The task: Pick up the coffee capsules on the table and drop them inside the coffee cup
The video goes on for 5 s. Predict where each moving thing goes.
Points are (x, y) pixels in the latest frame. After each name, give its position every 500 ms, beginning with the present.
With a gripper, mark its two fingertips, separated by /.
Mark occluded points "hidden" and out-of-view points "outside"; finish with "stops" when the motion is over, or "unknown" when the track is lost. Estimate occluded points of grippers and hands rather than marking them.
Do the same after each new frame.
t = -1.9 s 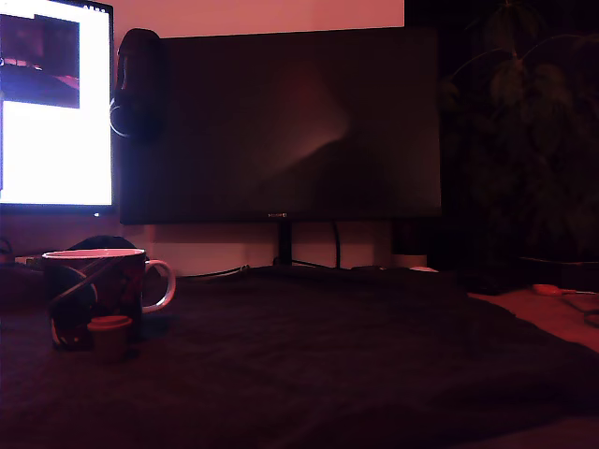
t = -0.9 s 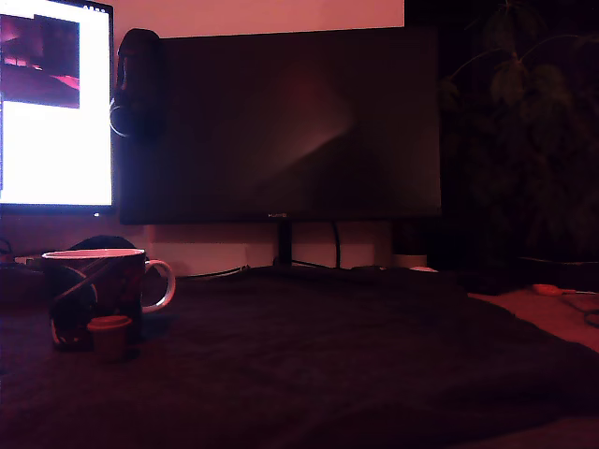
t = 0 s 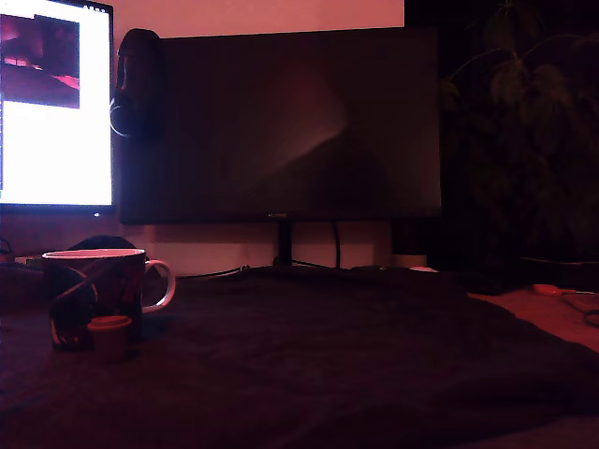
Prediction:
red coffee capsule: (109, 339) (109, 339) (109, 339) (109, 339) (109, 339) (109, 339) hidden hidden hidden hidden (175, 243)
black robot gripper: outside outside (45, 264)/(39, 254) (75, 280)/(71, 271) (95, 308)/(90, 297) (112, 332)/(107, 319) (137, 337)/(137, 326) (153, 344)/(157, 334) (152, 345)/(155, 336) (174, 311)/(180, 302) (201, 238)/(209, 229)

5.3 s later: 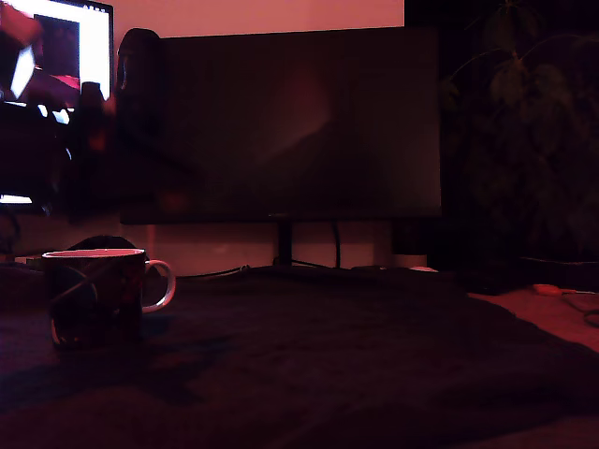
red coffee capsule: (171, 195) (126, 196) (100, 216) (101, 245) hidden hidden hidden hidden hidden hidden hidden
blue coffee capsule marked 3: hidden hidden hidden hidden hidden hidden hidden hidden hidden (238, 318) (140, 341)
black robot gripper: (197, 189)/(204, 180) (149, 196)/(155, 187) (119, 224)/(127, 215) (113, 258)/(131, 249) (105, 254)/(137, 245) (103, 236)/(138, 227) (113, 196)/(135, 189) (122, 173)/(135, 165) (118, 182)/(130, 175) (110, 183)/(118, 177) (103, 153)/(111, 147)

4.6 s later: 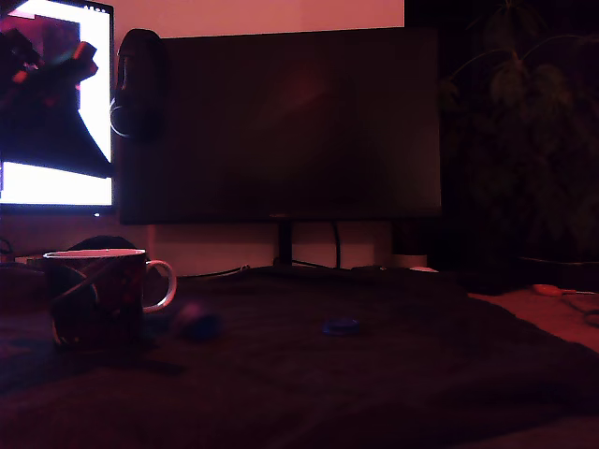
blue coffee capsule marked 3: (197, 323) (126, 346) stops
black robot gripper: (109, 178)/(116, 172) (102, 147)/(109, 141) (80, 160)/(85, 154) (83, 197)/(89, 190) (76, 225)/(82, 217) (66, 246)/(72, 239) (86, 237)/(93, 227) (131, 223)/(140, 211) (128, 244)/(138, 231) (125, 266)/(136, 250) (137, 311)/(146, 292)

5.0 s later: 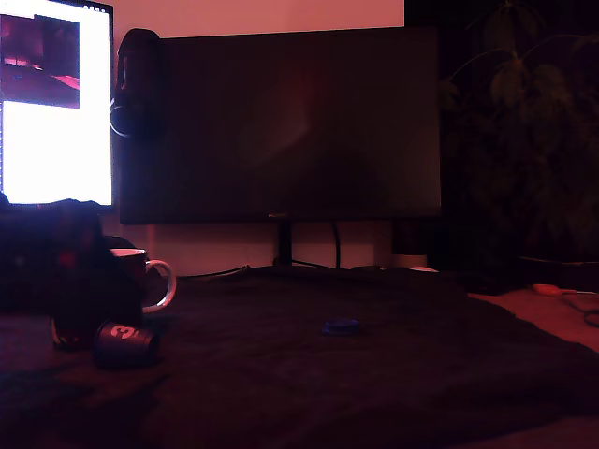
blue coffee capsule marked 3: (126, 346) (126, 346) (126, 346) (126, 346) (131, 346) (158, 305) (173, 259) (129, 211) (69, 203) (83, 202) (95, 224)
black robot gripper: (137, 311)/(146, 292) (169, 328)/(180, 314) (165, 344)/(176, 330) (147, 352)/(154, 341) (154, 352)/(162, 341) (175, 313)/(185, 301) (186, 270)/(198, 257) (149, 220)/(160, 209) (94, 210)/(104, 201) (100, 208)/(110, 199) (113, 234)/(125, 225)

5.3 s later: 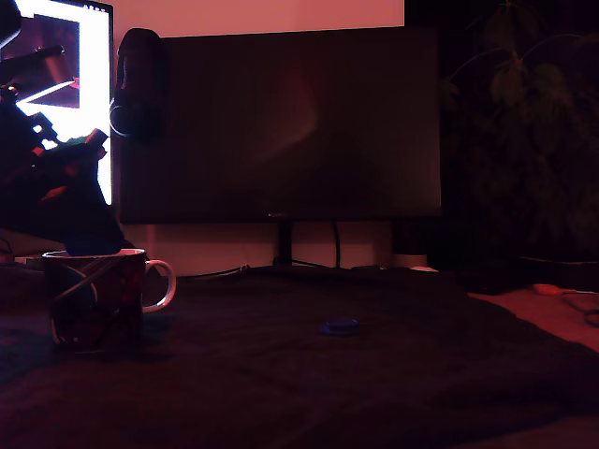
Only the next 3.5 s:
blue coffee capsule marked 3: (94, 239) (90, 254) hidden hidden hidden hidden hidden hidden
black robot gripper: (112, 251)/(126, 241) (108, 254)/(131, 248) (104, 244)/(120, 239) (93, 191)/(100, 189) (81, 143)/(87, 140) outside outside outside

